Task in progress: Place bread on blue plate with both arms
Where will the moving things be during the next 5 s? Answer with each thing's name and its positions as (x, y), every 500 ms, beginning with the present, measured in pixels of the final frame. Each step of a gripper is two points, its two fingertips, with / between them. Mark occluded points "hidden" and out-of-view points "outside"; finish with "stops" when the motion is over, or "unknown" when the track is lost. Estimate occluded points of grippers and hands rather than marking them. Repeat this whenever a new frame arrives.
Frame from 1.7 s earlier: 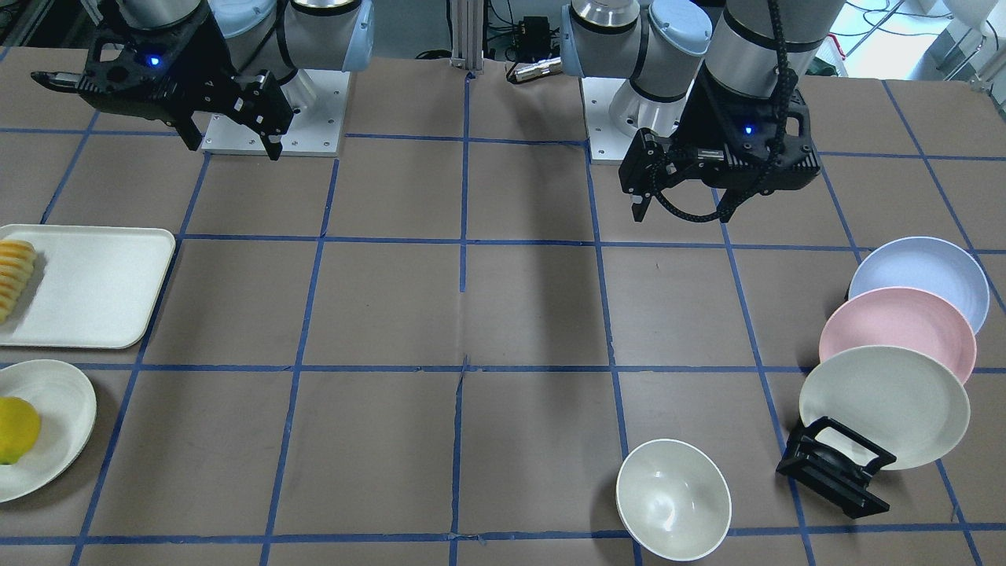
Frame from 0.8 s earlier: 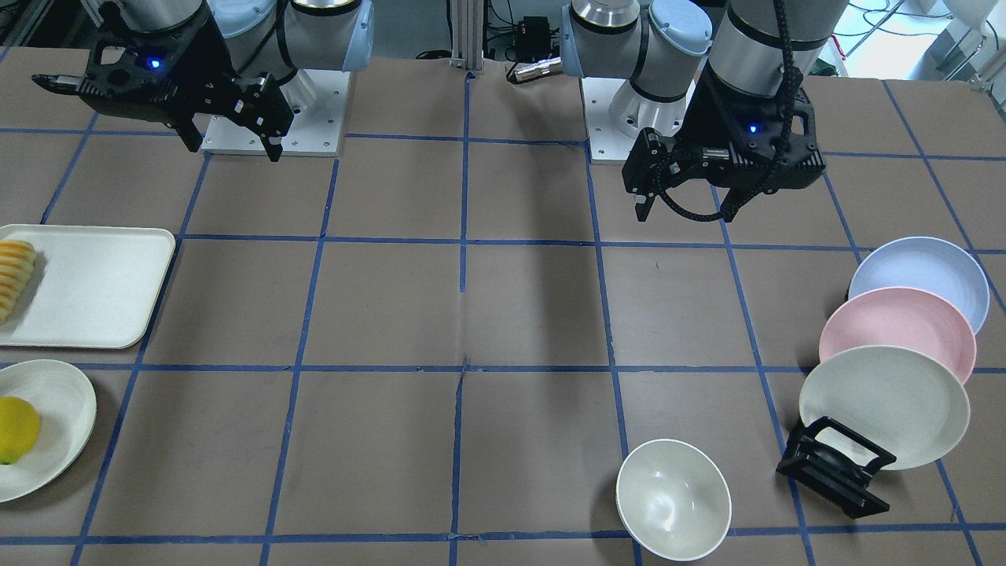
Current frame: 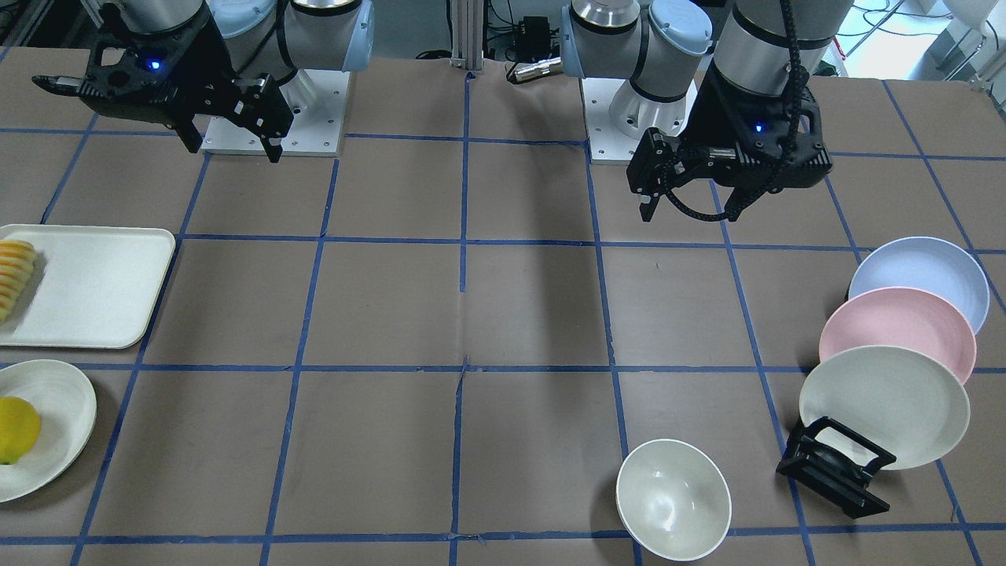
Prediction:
ridged yellow bread: (5, 281) (5, 281) (5, 281) (5, 281) (5, 281) (5, 281) (5, 281) (5, 281) (6, 280) (3, 266) (4, 249)
blue plate: (920, 289) (920, 289) (920, 289) (920, 289) (920, 289) (920, 289) (920, 289) (921, 289) (928, 286) (957, 261) (982, 226)
robot's left gripper: (727, 217)/(650, 217) (828, 206)/(759, 220) (951, 188)/(909, 220) (983, 186)/(955, 220) (980, 189)/(954, 224) (976, 217)/(954, 251) (972, 238)/(953, 270) (961, 250)/(950, 268) (960, 256)/(960, 256) (984, 238)/(984, 238) outside
robot's right gripper: (275, 158)/(202, 149) (263, 176)/(192, 163) (134, 196)/(65, 183) (60, 202)/outside (6, 234)/outside outside (9, 275)/outside (20, 280)/outside (21, 284)/outside (0, 278)/outside outside

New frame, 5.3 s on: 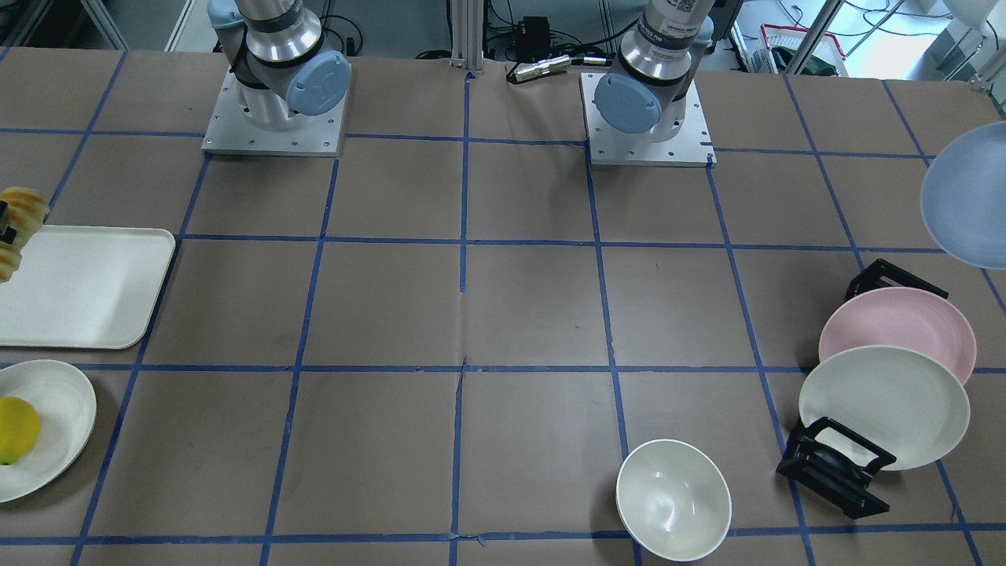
ridged yellow bread: (8, 236) (37, 234) (65, 232) (88, 233) (109, 236) (129, 239) (188, 261) (274, 302) (380, 357) (414, 371) (436, 379)
blue plate: (995, 195) (862, 247) (729, 298) (632, 331) (547, 358) (462, 385) (464, 393) stops
robot's left gripper: outside (975, 179)/(975, 179) (802, 251)/(802, 251) (644, 326)/(644, 326) (551, 353)/(551, 353) (512, 357)/(512, 357) (548, 361)/(526, 372) (612, 332)/(561, 358) (708, 247)/(633, 259) (722, 198)/(644, 206) (709, 217)/(631, 218)
robot's right gripper: (11, 238)/(4, 237) (45, 226)/(37, 225) (79, 233)/(71, 233) (86, 223)/(78, 223) (117, 234)/(110, 233) (138, 238)/(131, 238) (185, 250)/(178, 250) (281, 295)/(274, 296) (388, 347)/(381, 347) (444, 376)/(438, 376) (467, 381)/(460, 381)

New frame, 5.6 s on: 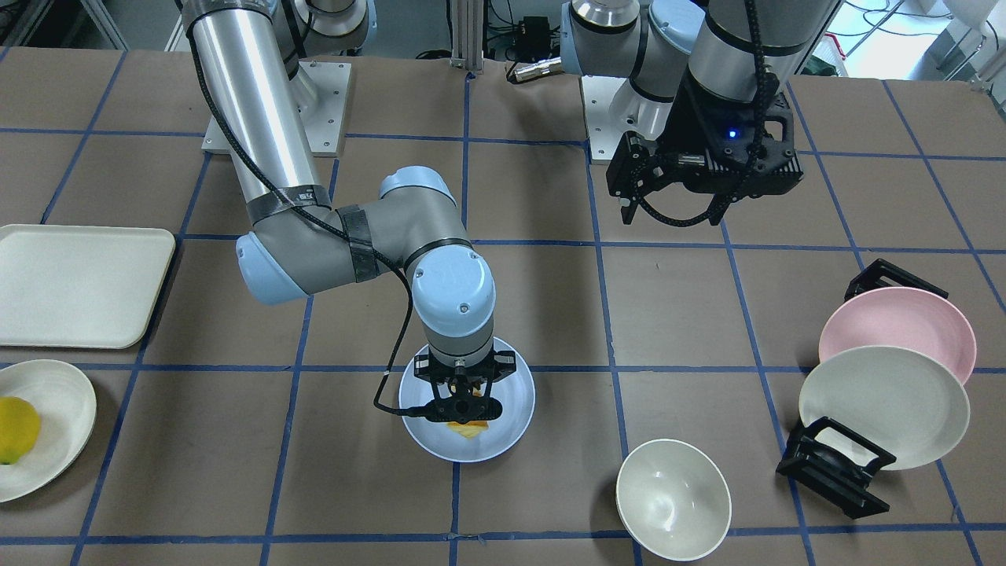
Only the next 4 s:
robot's right gripper: (473, 381)/(460, 381) (494, 379)/(438, 382) (482, 391)/(418, 393) (367, 347)/(293, 342) (290, 231)/(212, 219) (288, 193)/(213, 180) stops

